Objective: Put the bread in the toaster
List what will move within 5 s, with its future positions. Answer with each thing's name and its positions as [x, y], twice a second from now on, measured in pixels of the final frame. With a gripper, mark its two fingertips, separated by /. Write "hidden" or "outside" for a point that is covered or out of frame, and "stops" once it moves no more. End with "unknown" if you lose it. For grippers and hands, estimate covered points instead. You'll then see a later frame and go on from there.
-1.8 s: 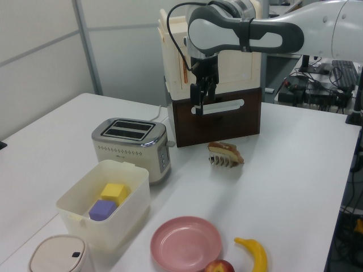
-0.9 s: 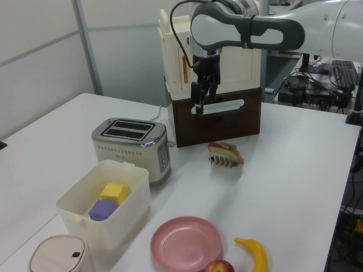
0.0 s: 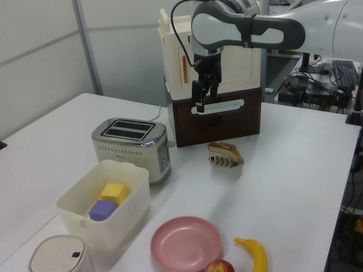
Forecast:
gripper: [213, 99]/[201, 111] [214, 98]/[201, 111] [218, 98]/[205, 111] [226, 101]/[214, 116] [234, 115]/[223, 130] [229, 131]/[218, 146] [230, 140]/[224, 151] [229, 140]/[225, 147] [230, 132]/[228, 137] [230, 131]/[227, 137] [232, 126]/[223, 143]

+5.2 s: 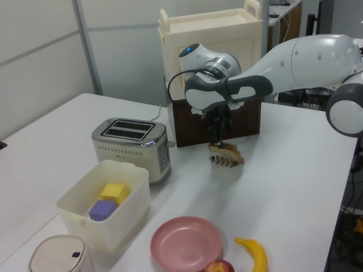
slice of bread: [226, 154] [226, 153] [226, 151] [219, 138] [197, 121] [170, 106] [145, 94] [141, 106] [143, 112] [140, 117] [134, 123]
gripper: [230, 130]/[222, 147] [228, 139]/[222, 152] [226, 143]/[224, 146] [221, 128]/[220, 130] [204, 112]/[203, 114] [176, 99]/[175, 100] [154, 89]/[152, 90] [150, 101]/[148, 102] [152, 110]/[151, 111] [155, 110]/[149, 113] [156, 108]/[149, 111]

